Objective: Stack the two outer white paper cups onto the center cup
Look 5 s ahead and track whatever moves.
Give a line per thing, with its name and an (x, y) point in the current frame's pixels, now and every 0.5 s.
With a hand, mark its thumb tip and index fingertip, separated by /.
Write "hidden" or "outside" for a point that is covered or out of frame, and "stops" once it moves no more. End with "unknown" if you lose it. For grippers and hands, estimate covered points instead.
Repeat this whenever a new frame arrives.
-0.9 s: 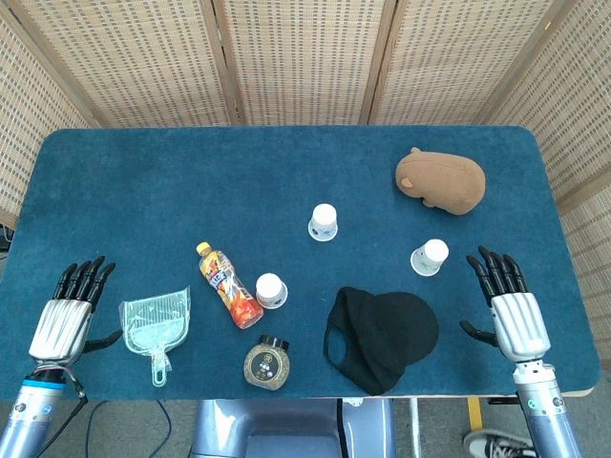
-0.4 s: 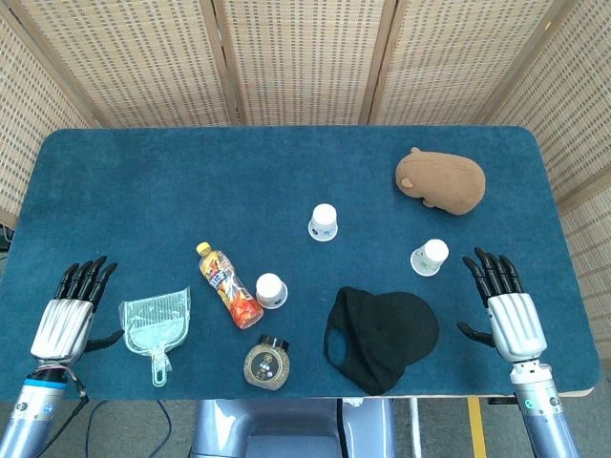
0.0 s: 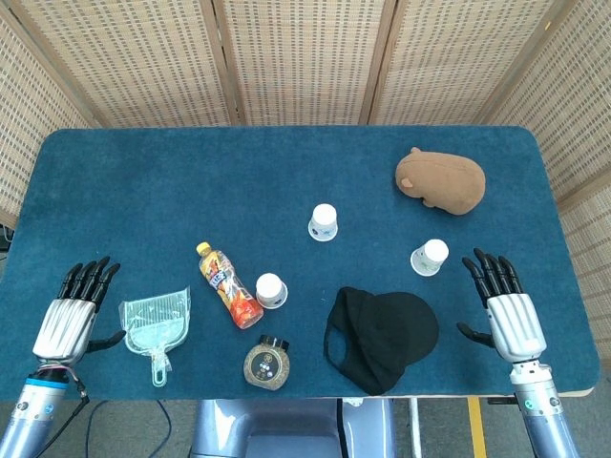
white paper cup: (271, 290) (271, 290) (271, 290) (271, 290) (271, 290) (273, 289) (281, 271) (296, 240) (316, 216) (324, 215) (325, 219)
left robot hand: (125, 332)/(119, 264) (144, 324)/(149, 255) (190, 298)/(213, 235) (234, 301)/(259, 250) (251, 302)/(275, 258) (260, 301)/(281, 261) (270, 282)/(287, 245) (284, 254)/(299, 214) (304, 230)/(317, 189) (318, 226)/(332, 176) (295, 236)/(309, 176)
right robot hand: (457, 324)/(463, 258) (459, 321)/(466, 254) (464, 318)/(471, 253) (467, 316)/(477, 251) (472, 313)/(486, 249) (474, 313)/(488, 248) (479, 311)/(495, 246) (485, 309)/(503, 245) (485, 309)/(503, 246) (486, 309)/(506, 246) (488, 308)/(508, 245)

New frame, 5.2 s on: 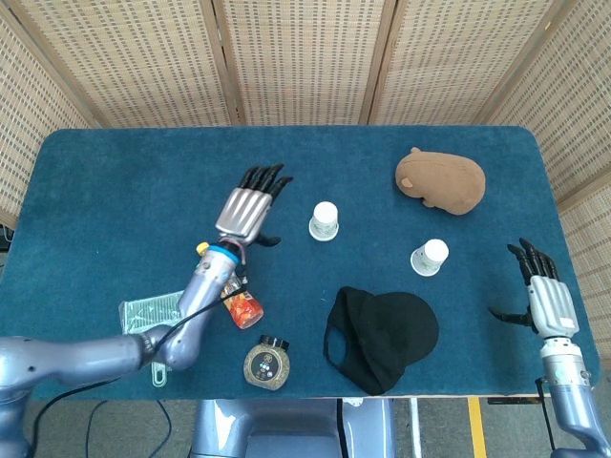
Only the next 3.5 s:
white paper cup: (430, 258) (430, 258) (430, 258) (430, 258) (425, 256) (399, 241) (355, 219) (332, 212)
left robot hand: (280, 239)/(292, 178) (154, 287)/(156, 223) (131, 311)/(129, 247) (132, 311)/(131, 247) (134, 309)/(132, 247) (133, 308)/(131, 246) (130, 307)/(128, 245) (128, 305)/(126, 245)
right robot hand: (489, 308)/(508, 245) (467, 287)/(475, 233) (430, 273)/(426, 226) (426, 272)/(421, 231) (426, 268)/(424, 235) (401, 254)/(399, 221) (358, 233)/(355, 198) (335, 227)/(329, 190)

